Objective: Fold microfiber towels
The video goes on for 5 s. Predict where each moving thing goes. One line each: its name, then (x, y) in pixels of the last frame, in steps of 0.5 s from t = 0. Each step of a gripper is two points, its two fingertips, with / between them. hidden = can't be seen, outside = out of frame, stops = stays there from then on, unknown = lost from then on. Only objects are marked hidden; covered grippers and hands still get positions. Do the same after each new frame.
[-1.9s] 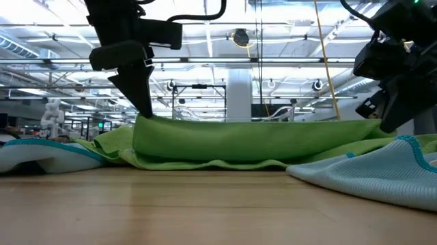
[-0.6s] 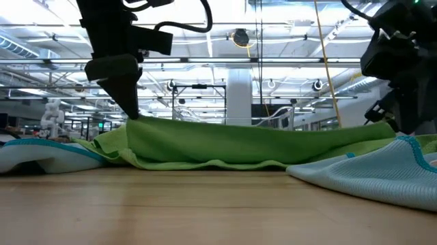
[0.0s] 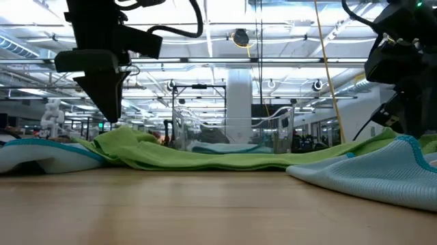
robot's left gripper: (116, 117)/(112, 122) (195, 101)/(198, 101) (283, 81)/(297, 78) (340, 111)/(370, 116) (341, 144)/(367, 159) (352, 146)/(383, 159) (335, 157)/(346, 165) (345, 154)/(356, 160) (336, 151)/(360, 161) (322, 147)/(344, 156) (347, 145)/(372, 153)
robot's right gripper: (429, 132)/(415, 141) (389, 121)/(379, 128) (382, 127)/(371, 131) (381, 132)/(370, 134) (379, 133)/(369, 135) (377, 131)/(367, 133) (380, 131)/(369, 133) (419, 128)/(401, 133) outside outside outside

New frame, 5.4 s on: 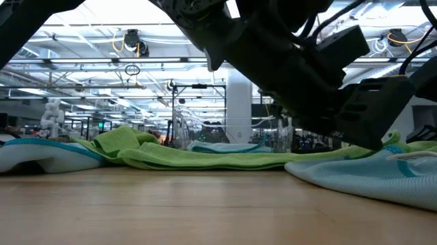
green microfiber towel: (261, 157) (261, 157) (263, 155) (277, 147) (289, 139) (285, 141) (286, 142) (286, 142) (283, 142) (280, 144) (286, 144)
robot's left gripper: (353, 138)/(378, 146) (348, 150)/(370, 163) (353, 161)/(357, 163) (346, 111)/(347, 111) (330, 94)/(330, 94) (324, 100)/(324, 100) (326, 105)/(326, 105) (327, 104)/(327, 104) (329, 105)/(330, 105) (343, 112)/(344, 112) (358, 109)/(359, 109)
robot's right gripper: outside outside outside outside (402, 126)/(377, 131) (398, 149)/(374, 146) (385, 148)/(370, 143) (385, 140)/(367, 139) (361, 115)/(352, 114) (362, 100)/(353, 104) (363, 95)/(351, 107)

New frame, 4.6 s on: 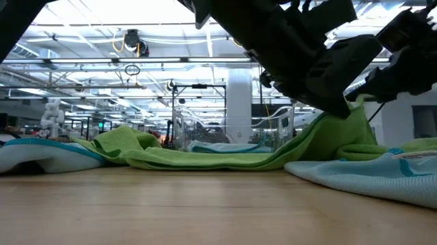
green microfiber towel: (280, 144) (288, 143) (292, 143) (290, 143) (290, 144) (290, 144) (291, 144) (292, 144) (292, 144) (289, 144) (295, 139)
robot's left gripper: (346, 113)/(347, 113) (359, 109)/(360, 109) (360, 109)/(360, 109) (352, 113)/(352, 113) (350, 114)/(351, 115) (351, 114)/(351, 114) (348, 115)/(349, 115) (344, 117)/(345, 117) (339, 121)/(339, 121) (331, 127)/(332, 127) (344, 98)/(360, 102)
robot's right gripper: (357, 95)/(349, 101) (372, 91)/(355, 109) (374, 96)/(348, 121) outside/(400, 103) outside/(410, 95) (397, 103)/(369, 117) (434, 114)/(392, 121) (400, 144)/(371, 133) (395, 156)/(367, 142) (380, 145)/(371, 141) (379, 125)/(378, 125)

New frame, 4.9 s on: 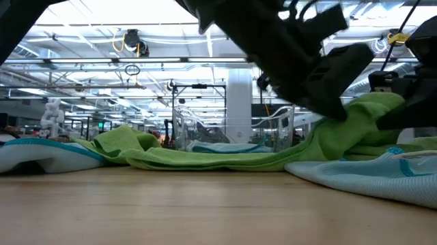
green microfiber towel: (292, 141) (305, 134) (306, 134) (306, 133) (305, 135) (305, 137) (305, 137) (309, 131) (316, 121) (311, 118) (304, 122)
robot's left gripper: (335, 112)/(346, 115) (348, 83)/(366, 94) (373, 86)/(384, 93) (386, 84)/(394, 86) (384, 81)/(393, 85) (382, 94)/(398, 105) (397, 88)/(399, 88) (384, 60)/(385, 60) (363, 53)/(364, 53) (358, 51)/(359, 51) (345, 58)/(345, 58)
robot's right gripper: (377, 129)/(376, 129) (385, 109)/(384, 109) (381, 115)/(381, 115) (381, 118)/(380, 118) (380, 117)/(380, 117) (381, 115)/(381, 115) (380, 115)/(379, 115) (412, 131)/(382, 130) (428, 153)/(392, 146) (413, 139)/(387, 136) (411, 138)/(385, 134)

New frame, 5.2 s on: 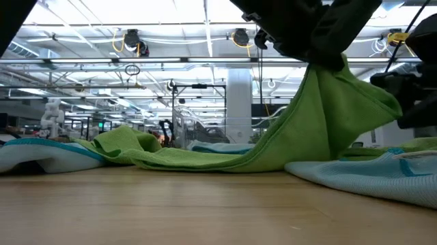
green microfiber towel: (300, 125) (299, 127) (299, 127) (296, 123) (261, 91) (261, 60) (259, 60) (257, 68) (246, 77) (253, 67) (251, 78)
robot's left gripper: (339, 65)/(340, 65) (335, 69)/(336, 70) (333, 72)/(334, 72) (333, 68)/(334, 68) (311, 1)/(311, 1) outside outside outside outside outside outside
robot's right gripper: (399, 128)/(376, 124) (384, 130)/(367, 124) (389, 124)/(362, 115) (382, 115)/(380, 115) (338, 25)/(338, 25) outside outside outside outside outside outside

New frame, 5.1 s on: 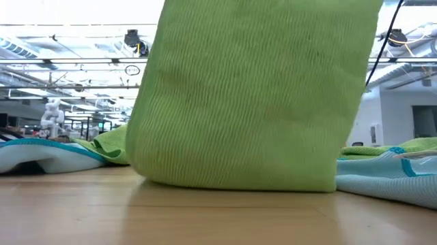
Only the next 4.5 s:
green microfiber towel: (249, 82) (229, 124) (222, 140) (220, 152) (210, 165) (210, 168) stops
robot's left gripper: outside (196, 67)/(197, 67) (182, 94)/(182, 94) (175, 126)/(176, 126) (164, 142)/(164, 142) (164, 117)/(173, 120) (170, 95)/(181, 93) (155, 153)/(166, 160) (188, 80)/(198, 68) (169, 127)/(166, 122)
robot's right gripper: outside (295, 67)/(295, 67) (271, 96)/(271, 96) (262, 118)/(262, 118) (253, 127)/(253, 129) (260, 113)/(257, 119) (271, 90)/(265, 98) (271, 107)/(265, 112) (305, 140)/(292, 143) (310, 135)/(297, 139)

